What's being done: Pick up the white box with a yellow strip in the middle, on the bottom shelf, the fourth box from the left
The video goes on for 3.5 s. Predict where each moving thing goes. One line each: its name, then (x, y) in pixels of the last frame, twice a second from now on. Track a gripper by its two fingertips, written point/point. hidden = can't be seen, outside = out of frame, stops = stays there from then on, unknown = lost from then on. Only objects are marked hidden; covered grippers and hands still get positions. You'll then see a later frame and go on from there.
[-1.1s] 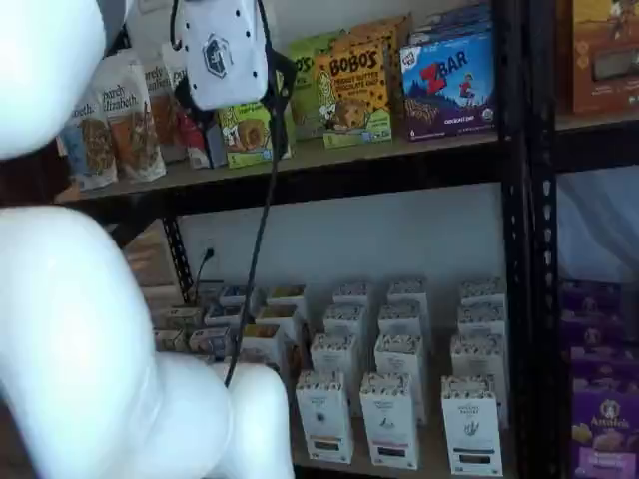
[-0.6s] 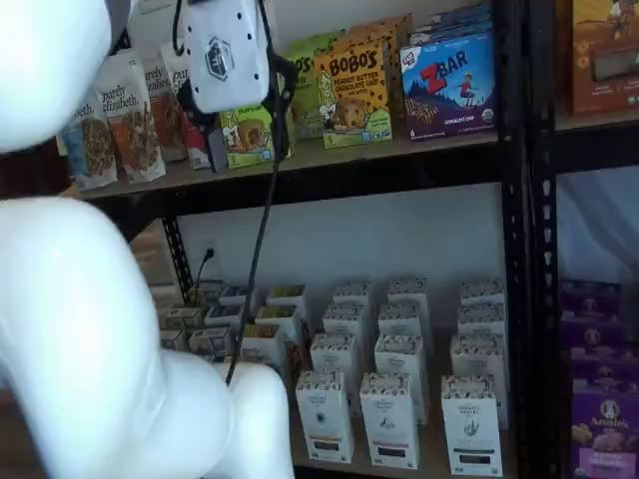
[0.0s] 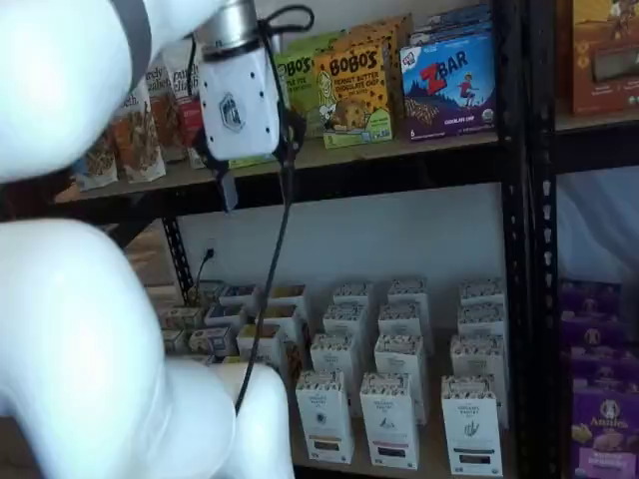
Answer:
gripper: (233, 198)/(288, 194) (242, 240)/(294, 238) (251, 275)/(301, 274) (264, 304)/(310, 303) (268, 323)/(313, 324) (276, 340)/(318, 340) (283, 352)/(323, 352) (294, 366)/(332, 365)

